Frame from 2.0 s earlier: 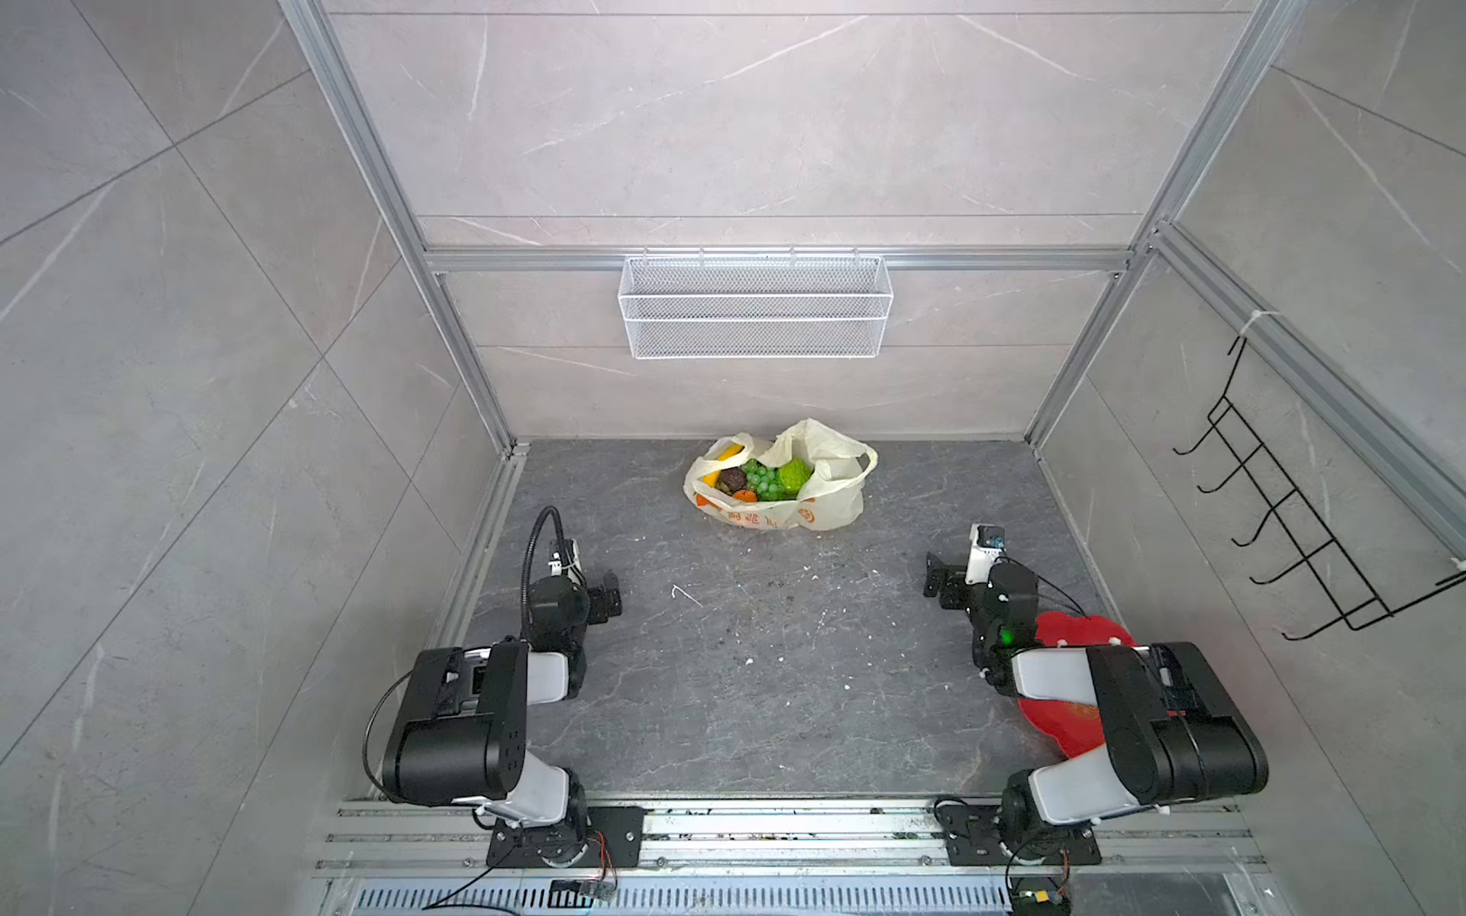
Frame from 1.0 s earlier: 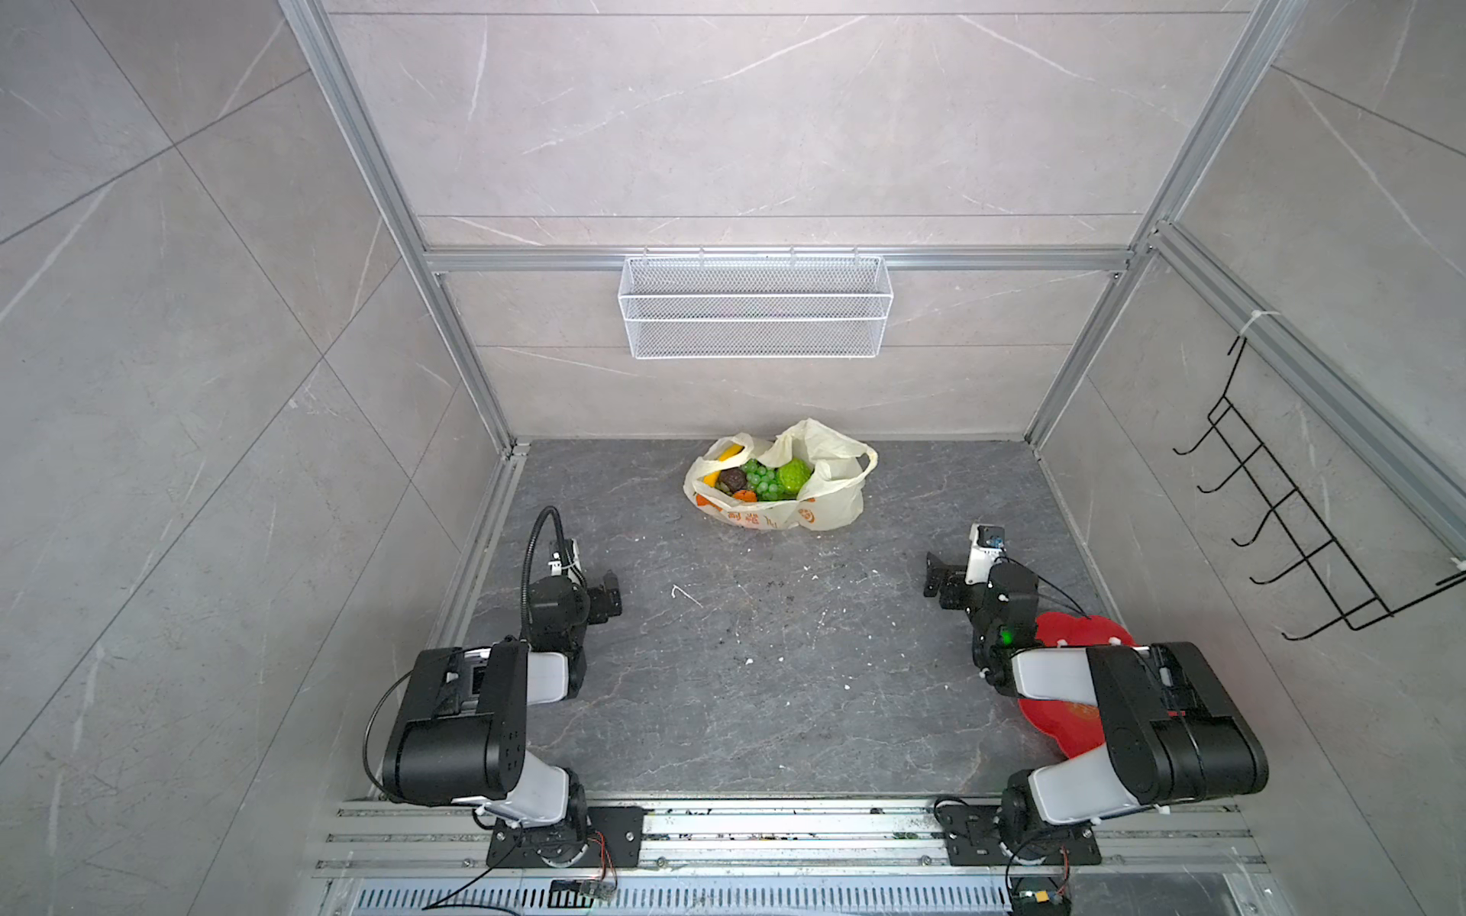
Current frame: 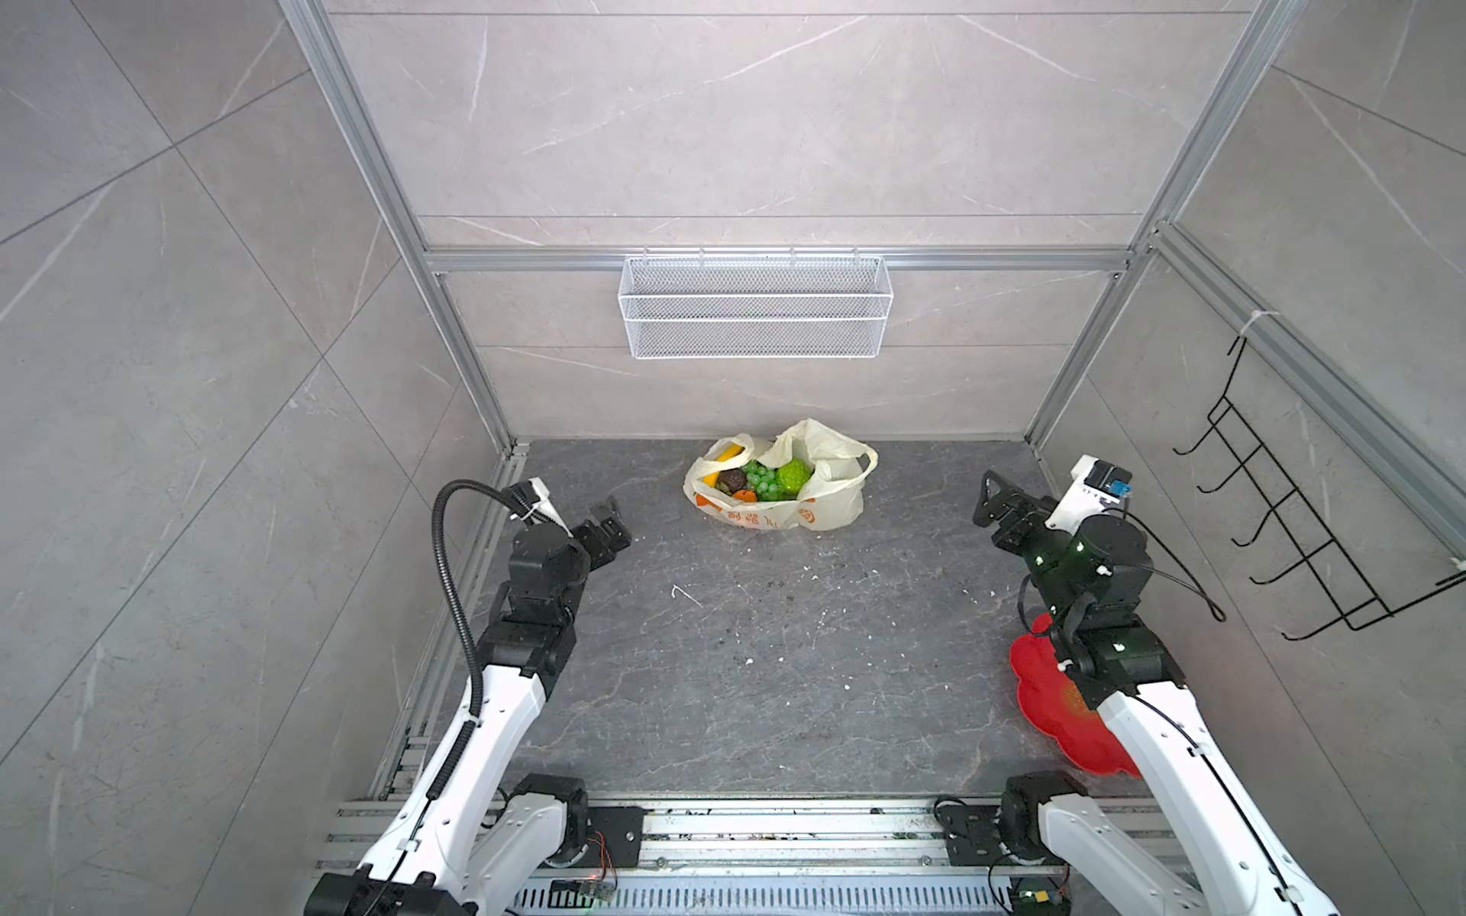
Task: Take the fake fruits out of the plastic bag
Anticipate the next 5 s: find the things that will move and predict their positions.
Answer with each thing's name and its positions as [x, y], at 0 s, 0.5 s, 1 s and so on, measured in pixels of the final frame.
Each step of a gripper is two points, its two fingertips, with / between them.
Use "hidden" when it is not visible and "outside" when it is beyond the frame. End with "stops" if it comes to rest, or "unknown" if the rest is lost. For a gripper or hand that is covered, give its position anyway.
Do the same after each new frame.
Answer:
cream plastic bag of fake fruits: [779, 479] [779, 479] [779, 479] [781, 493] [785, 519] [773, 589] [770, 605] [770, 602] [767, 605] [774, 605] [791, 590]
left gripper: [595, 506]/[616, 502] [716, 461]/[730, 478] [758, 467]/[749, 492] [734, 447]/[724, 468] [701, 429]/[699, 441] [670, 505]/[672, 514] [679, 530]/[674, 563] [767, 572]/[747, 591] [731, 598]/[715, 614] [722, 609]/[712, 618] [691, 560]/[689, 569]
right gripper: [990, 472]/[980, 495] [919, 467]/[920, 501] [854, 449]/[852, 472] [860, 442]/[858, 462] [888, 434]/[888, 449] [890, 524]/[890, 536] [878, 540]/[878, 553] [884, 536]/[884, 550] [889, 545]/[889, 559] [891, 547]/[889, 561] [915, 564]/[912, 574]

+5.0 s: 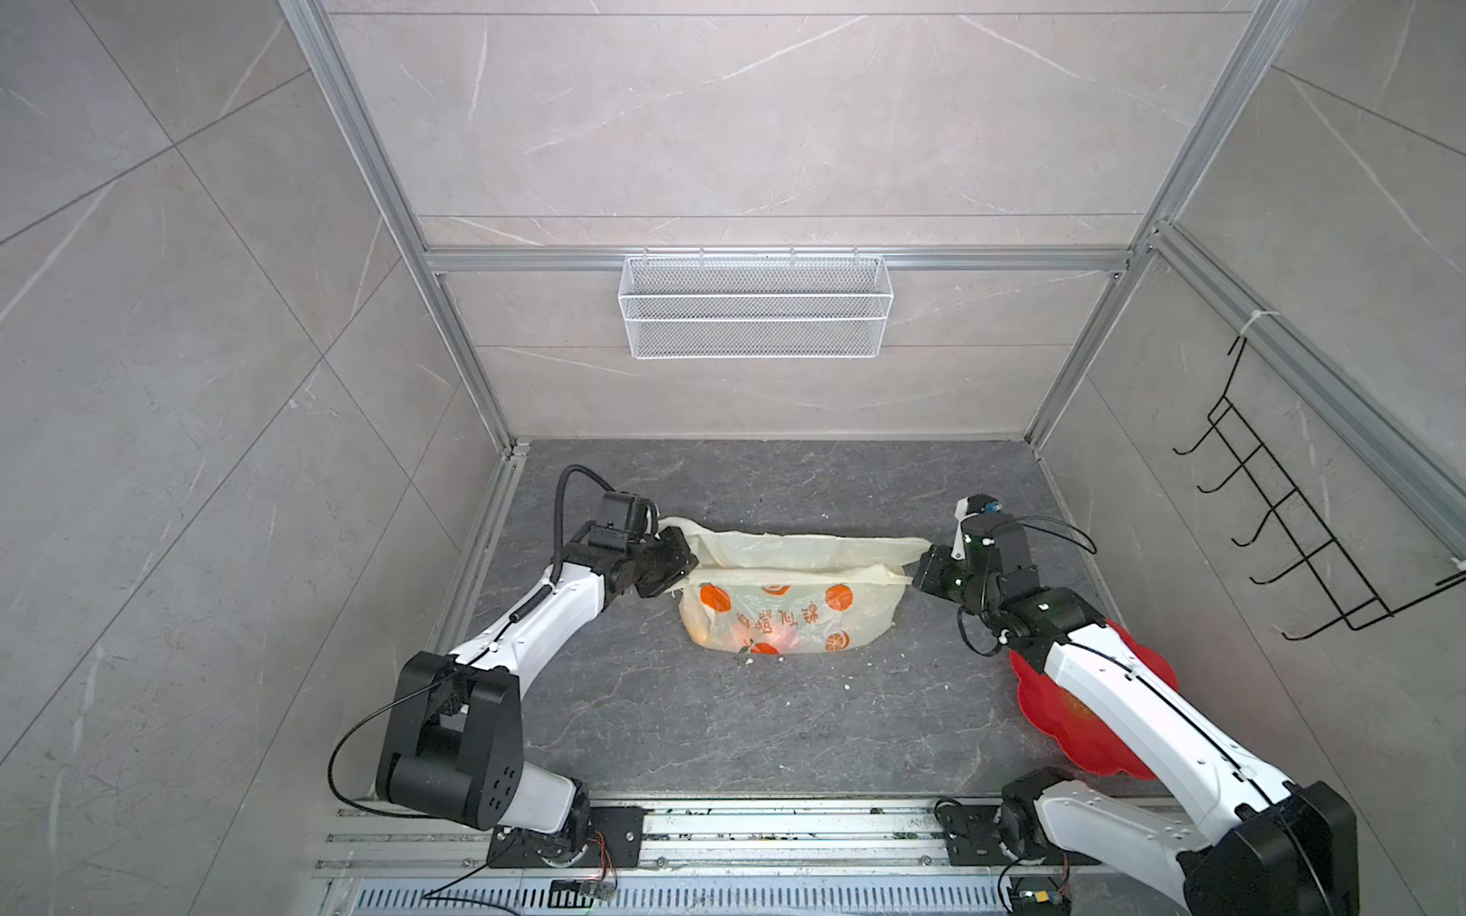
left gripper: [689, 556]/[687, 566] [696, 568]/[694, 577] [699, 574]/[697, 583] [701, 577]/[699, 586] [700, 574]/[698, 583] [674, 547]/[673, 556] [663, 538]/[662, 548] [679, 558]/[676, 567] [687, 581]/[685, 590] [681, 602]/[681, 611] [696, 597]/[696, 607]
right gripper: [916, 566]/[914, 575] [905, 584]/[902, 593] [902, 581]/[901, 596] [851, 585]/[855, 603] [805, 590]/[815, 608] [850, 543]/[854, 557] [878, 516]/[877, 528] [868, 538]/[868, 549] [865, 560]/[865, 571] [889, 539]/[889, 548] [866, 492]/[866, 504]

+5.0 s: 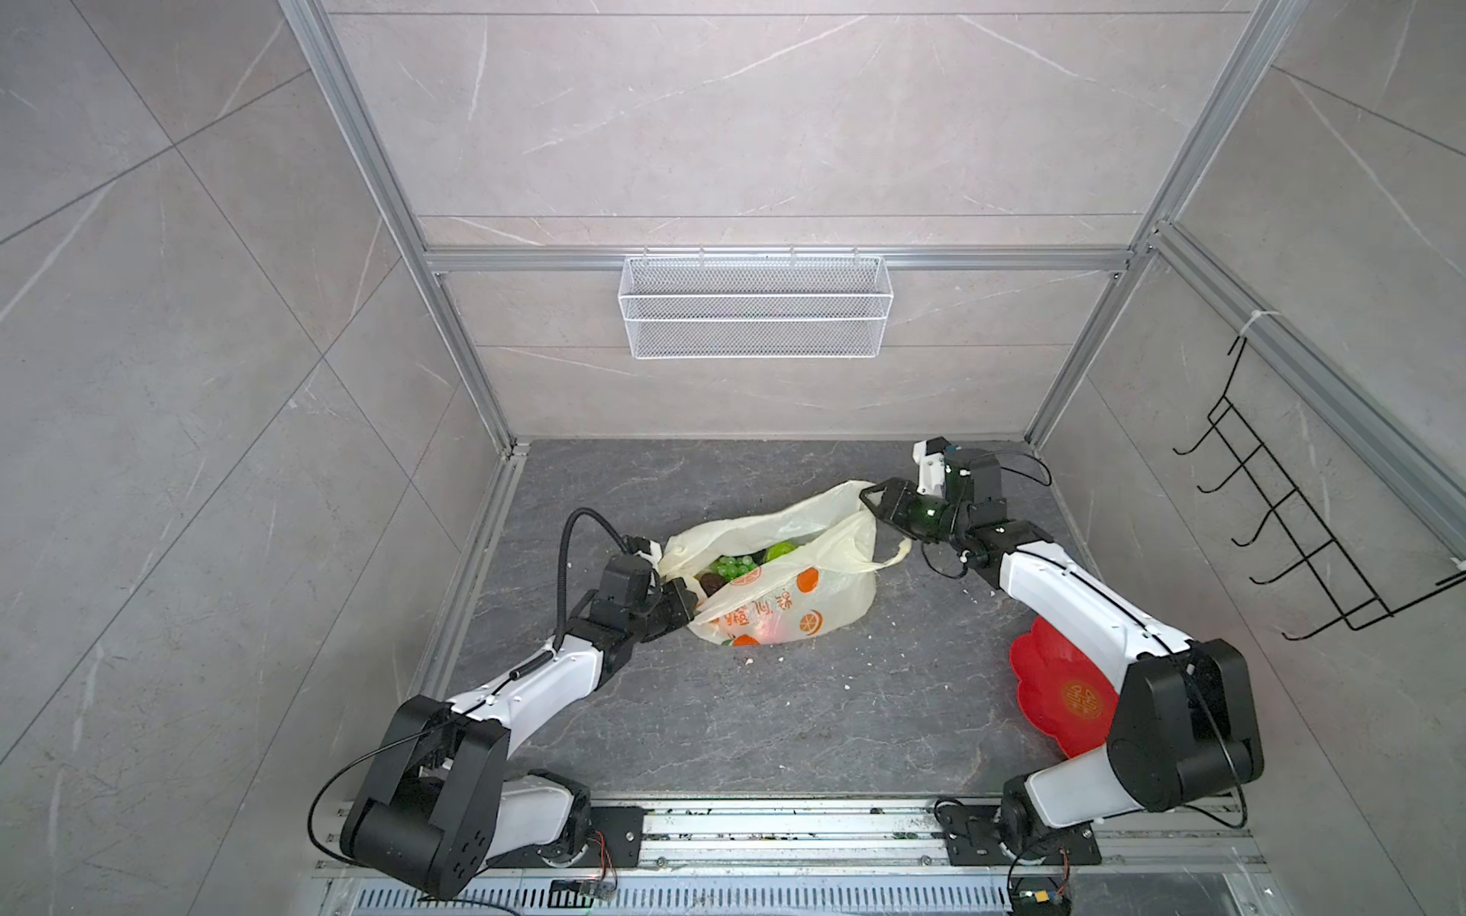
left gripper: [694, 598]/[694, 607] [716, 596]/[714, 605] [712, 600]/[709, 609] [708, 598]/[706, 607] [683, 605]/[680, 614] [719, 584]/[708, 607] [737, 578]/[721, 598] [713, 585]/[703, 598] [692, 589]/[687, 598] [678, 569]/[676, 579] [680, 581]/[679, 590]
right gripper: [864, 490]/[864, 499] [879, 522]/[874, 560] [830, 542]/[829, 565] [866, 561]/[861, 575] [870, 607]/[873, 616] [861, 586]/[866, 598] [863, 588]/[866, 599] [861, 586]/[865, 597] [884, 563]/[886, 573] [871, 544]/[873, 553] [843, 556]/[846, 574]

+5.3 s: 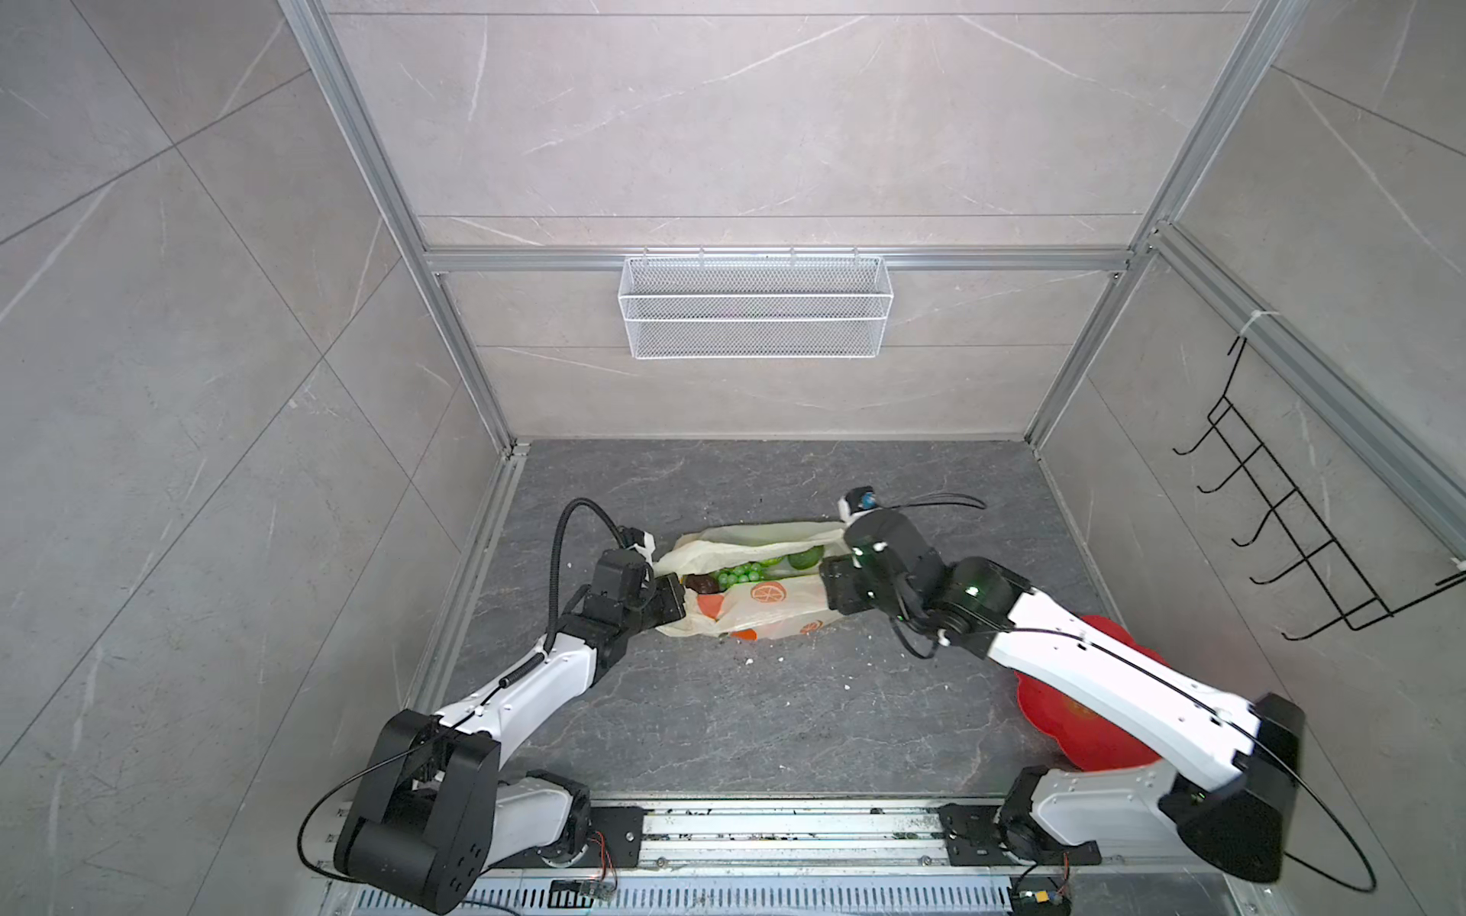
cream plastic bag of fake fruits: [765, 579] [774, 575] [758, 562] [753, 555] [756, 552] [756, 563] [757, 562] [761, 559] [765, 524] [767, 507] [773, 510]
left gripper: [683, 593]/[683, 602] [687, 595]/[687, 605] [689, 600]/[689, 609] [690, 597]/[690, 606] [692, 589]/[692, 598] [692, 589]/[692, 598] [674, 584]/[674, 593] [664, 586]/[664, 595] [685, 544]/[684, 554] [699, 527]/[697, 536] [706, 534]/[704, 543]
right gripper: [825, 568]/[827, 593] [742, 534]/[751, 559] [745, 498]/[751, 518] [758, 481]/[762, 500] [777, 476]/[781, 497] [772, 502]/[781, 520] [814, 530]/[820, 542] [836, 534]/[841, 543] [833, 496]/[838, 505] [832, 484]/[831, 499] [790, 500]/[791, 522]

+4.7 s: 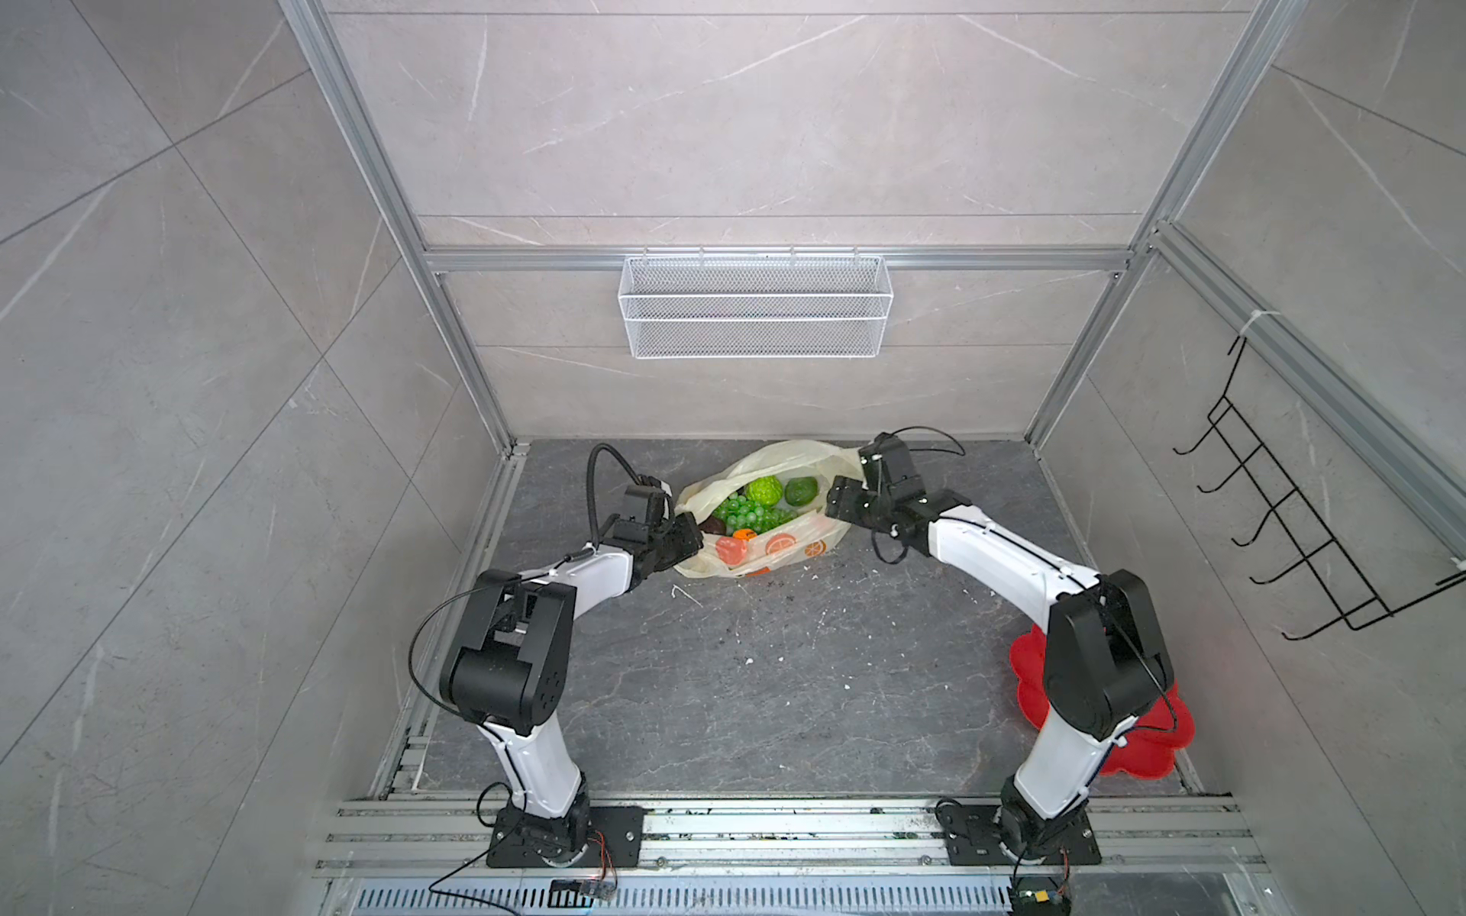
left gripper: [701, 531]/[699, 540] [710, 536]/[708, 545] [715, 538]/[712, 547] [726, 536]/[722, 554] [761, 506]/[747, 529] [735, 476]/[724, 497] [726, 481]/[719, 499] [719, 487]/[710, 505] [712, 530]/[697, 543] [702, 558]/[692, 576] [694, 575]/[690, 600]
right gripper: [832, 490]/[827, 511] [763, 506]/[767, 529] [770, 545]/[779, 568] [793, 563]/[797, 582] [793, 563]/[797, 582] [795, 563]/[799, 582] [799, 559]/[804, 579] [794, 505]/[802, 528] [794, 482]/[800, 503] [820, 495]/[822, 520] [859, 523]/[863, 554]

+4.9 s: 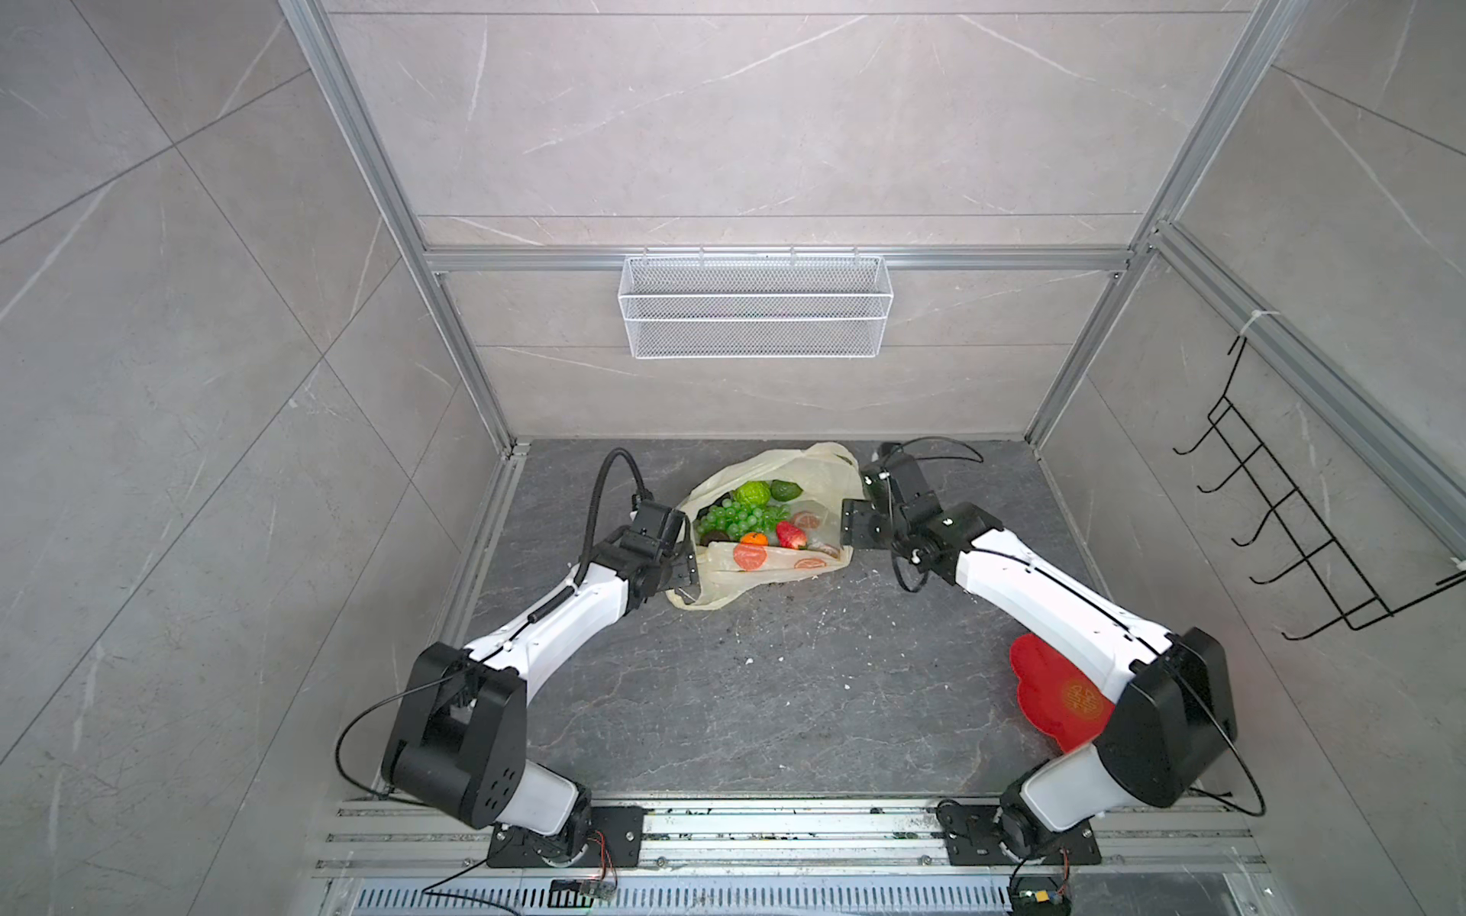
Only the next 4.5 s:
red flower-shaped bowl: [1099, 694] [1099, 694] [1092, 693] [1038, 683] [961, 675] [901, 671] [891, 671] [876, 671] [829, 671] [818, 671]
right gripper: [845, 511]/[845, 540] [915, 573]/[934, 607] [969, 629]/[1004, 664] [919, 638]/[956, 667] [838, 651]/[880, 672] [804, 635]/[838, 651] [879, 605]/[903, 623] [897, 623]/[919, 639] [848, 629]/[863, 647] [816, 581]/[824, 602]

